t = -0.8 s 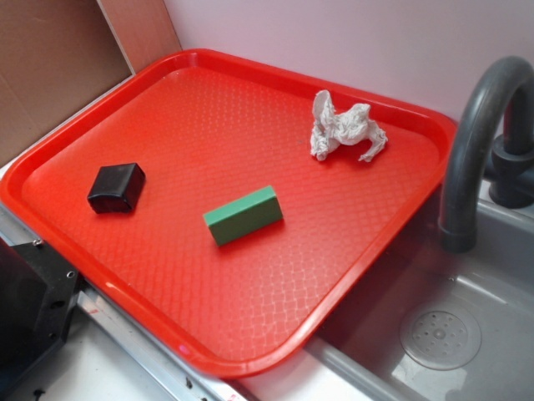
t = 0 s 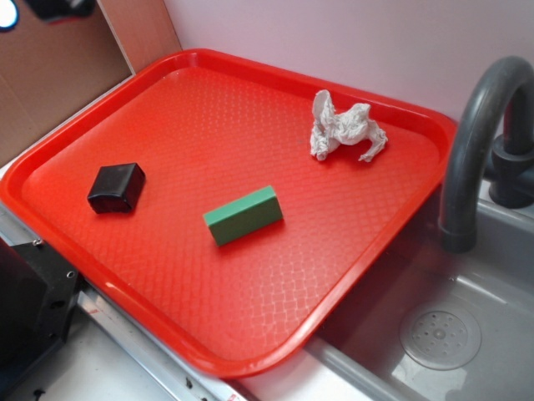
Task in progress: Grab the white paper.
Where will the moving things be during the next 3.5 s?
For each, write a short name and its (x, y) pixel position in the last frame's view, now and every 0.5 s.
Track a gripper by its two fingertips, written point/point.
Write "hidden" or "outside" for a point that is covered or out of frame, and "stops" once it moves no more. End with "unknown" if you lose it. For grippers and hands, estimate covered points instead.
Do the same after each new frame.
crumpled white paper: (346, 128) (346, 128) (346, 128) (346, 128) (350, 131) (349, 133) (347, 134) (308, 130)
robot's right gripper: (8, 23)/(67, 13) (133, 51)/(203, 29) (242, 83)/(315, 68) (293, 108)/(360, 94) (326, 142)/(391, 127) (332, 149)/(381, 138) (339, 148)/(366, 143) (296, 112)/(320, 109)

